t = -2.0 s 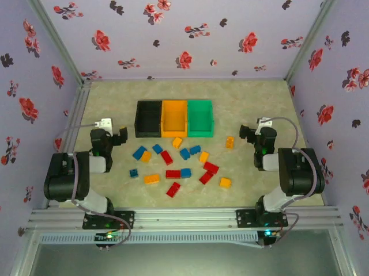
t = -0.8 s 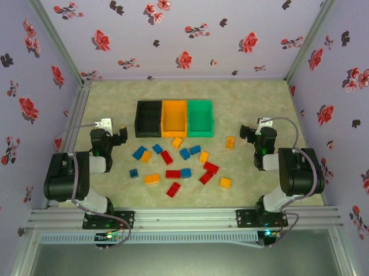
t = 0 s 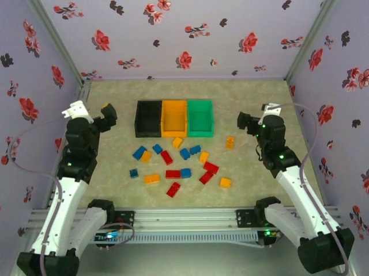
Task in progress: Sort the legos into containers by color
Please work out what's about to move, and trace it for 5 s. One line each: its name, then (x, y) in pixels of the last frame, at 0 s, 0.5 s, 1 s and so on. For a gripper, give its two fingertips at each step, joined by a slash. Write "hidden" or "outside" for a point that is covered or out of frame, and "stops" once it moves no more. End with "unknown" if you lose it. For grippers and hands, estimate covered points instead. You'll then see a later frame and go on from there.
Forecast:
short yellow lego brick: (146, 156) (146, 156) (146, 156) hidden hidden (146, 156) (148, 156) (148, 151) (146, 126) (147, 118) (150, 121)
robot's left gripper: (84, 114)/(106, 105) (103, 128)/(126, 121) (121, 154)/(141, 150) (135, 164)/(154, 162) (140, 163)/(156, 162) (143, 158)/(156, 157) (146, 155)/(154, 155) (146, 150)/(152, 150) (143, 124)/(149, 123) (143, 112)/(151, 111) (139, 113)/(151, 111)
robot's right gripper: (245, 113)/(267, 117) (227, 128)/(247, 130) (222, 132)/(240, 134) (223, 132)/(242, 134) (224, 133)/(243, 135) (227, 133)/(245, 135) (227, 134)/(246, 136) (227, 134)/(245, 136) (227, 135)/(245, 136) (228, 139)/(246, 141) (221, 144)/(238, 144)

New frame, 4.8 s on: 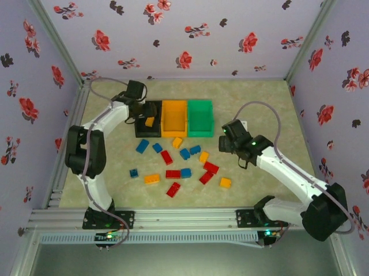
blue lego brick: (184, 154) (184, 154) hidden hidden (184, 154) (184, 154) (184, 153) hidden hidden (174, 116) hidden
robot's left gripper: (143, 113)/(153, 112) (135, 110)/(148, 108) (128, 125)/(143, 122) (125, 129)/(141, 127) (124, 131)/(140, 129) (123, 131)/(139, 128) (123, 131)/(139, 129) (122, 132)/(139, 130) (123, 132)/(139, 130) (122, 135)/(138, 133) (123, 138)/(139, 136)
robot's right gripper: (225, 142)/(242, 143) (214, 148)/(232, 147) (199, 149)/(216, 147) (177, 153)/(190, 147) (179, 153)/(189, 148) (180, 153)/(187, 149) (181, 152)/(186, 149) (179, 141)/(184, 138) (172, 112)/(177, 110) (170, 112)/(181, 109) (178, 117)/(190, 114)

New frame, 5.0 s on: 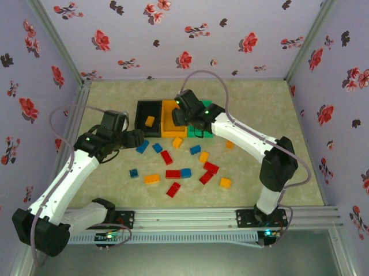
long red lego brick: (167, 157) (167, 157) (167, 157) (167, 156) (168, 154) (170, 152) (184, 126) (192, 122) (198, 124) stops
robot's left gripper: (123, 138)/(139, 136) (138, 155)/(154, 152) (153, 159)/(167, 156) (158, 158)/(172, 155) (163, 157)/(171, 155) (167, 151)/(173, 150) (181, 123)/(187, 123) (195, 105)/(203, 106) (186, 107)/(199, 108) (165, 109)/(179, 110) (132, 135)/(147, 135)
robot's right gripper: (178, 117)/(190, 114) (189, 132)/(201, 130) (201, 132)/(213, 131) (210, 132)/(223, 132) (211, 133)/(224, 132) (214, 133)/(227, 134) (218, 134)/(231, 134) (223, 134)/(237, 135) (226, 135)/(240, 136) (228, 139)/(242, 140) (228, 142)/(241, 144)

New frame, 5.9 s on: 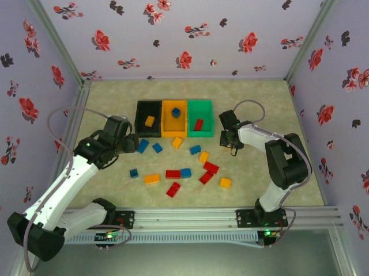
long yellow lego brick: (229, 142) (229, 140) hidden hidden (149, 116) stops
robot's left gripper: (120, 141)/(134, 140) (121, 141)/(133, 140) (122, 141)/(134, 140) (122, 143)/(134, 141) (121, 143)/(134, 141) (120, 143)/(135, 141) (122, 154)/(137, 151) (123, 177)/(137, 172) (128, 175)/(139, 171) (131, 174)/(138, 172) (136, 155)/(142, 153)
robot's right gripper: (226, 142)/(235, 144) (227, 138)/(233, 139) (200, 112)/(205, 112) (158, 107)/(163, 106) (138, 104)/(146, 105) (142, 109)/(151, 110) (166, 107)/(178, 107) (195, 111)/(207, 112) (195, 112)/(208, 114) (197, 113)/(210, 114) (199, 113)/(212, 114)

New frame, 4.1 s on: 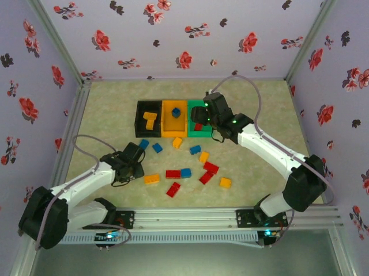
robot's left gripper: (129, 175)/(139, 172) (132, 173)/(137, 172) (139, 147)/(145, 146) (159, 112)/(165, 112) (164, 107)/(174, 107) (159, 108)/(172, 108) (149, 122)/(163, 122) (141, 127)/(157, 128) (136, 129)/(153, 129) (133, 131)/(150, 132) (129, 132)/(146, 132)
robot's right gripper: (196, 112)/(208, 113) (198, 113)/(210, 114) (200, 113)/(212, 114) (205, 112)/(218, 114) (209, 113)/(223, 114) (209, 113)/(223, 115) (209, 128)/(223, 128) (193, 154)/(204, 149) (173, 174)/(181, 165) (168, 179)/(175, 169) (171, 178)/(176, 168)

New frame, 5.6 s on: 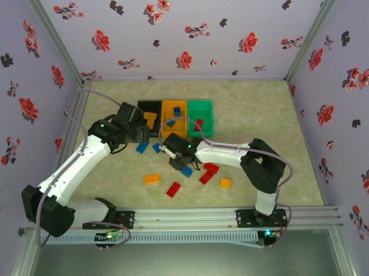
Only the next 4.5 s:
robot's left gripper: (126, 133)/(144, 133) (126, 133)/(144, 133) (129, 134)/(146, 134) (131, 136)/(149, 136) (149, 150)/(165, 152) (172, 165)/(188, 170) (179, 168)/(193, 173) (182, 169)/(193, 174) (184, 169)/(191, 172) (175, 138)/(182, 140)
robot's right gripper: (176, 163)/(180, 158) (186, 125)/(191, 122) (194, 111)/(201, 111) (193, 115)/(205, 116) (206, 110)/(220, 112) (213, 113)/(228, 116) (215, 113)/(230, 116) (215, 113)/(231, 116) (217, 114)/(232, 117) (222, 114)/(238, 117)

